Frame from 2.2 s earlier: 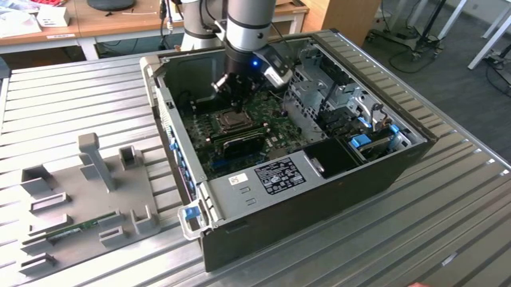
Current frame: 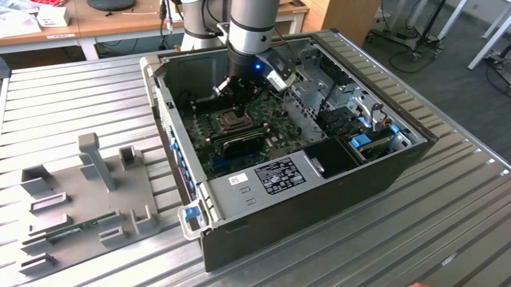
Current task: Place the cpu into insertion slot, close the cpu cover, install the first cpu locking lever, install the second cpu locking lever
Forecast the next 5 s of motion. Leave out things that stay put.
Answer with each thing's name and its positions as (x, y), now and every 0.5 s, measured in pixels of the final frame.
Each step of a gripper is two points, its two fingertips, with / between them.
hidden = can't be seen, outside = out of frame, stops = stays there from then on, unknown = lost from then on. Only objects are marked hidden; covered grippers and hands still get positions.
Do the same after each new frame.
metal cpu locking lever: (240, 120) (240, 120) (240, 120) (239, 121) (238, 121) (237, 122) (236, 123) (235, 125) stops
gripper: (240, 114)/(239, 114) (239, 114)/(239, 114) (239, 115)/(239, 115) (238, 118)/(238, 118) (236, 121)/(236, 121) (235, 122)/(235, 122) (232, 124)/(232, 124) (230, 126)/(230, 126) (227, 127)/(227, 127) stops

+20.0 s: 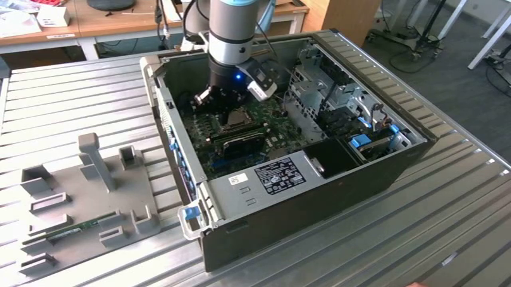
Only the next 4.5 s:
gripper: (224, 121)/(224, 121) (229, 120)/(228, 120) (233, 119)/(233, 119) (237, 117)/(237, 117) (238, 115)/(238, 115) (237, 113)/(237, 113) stops

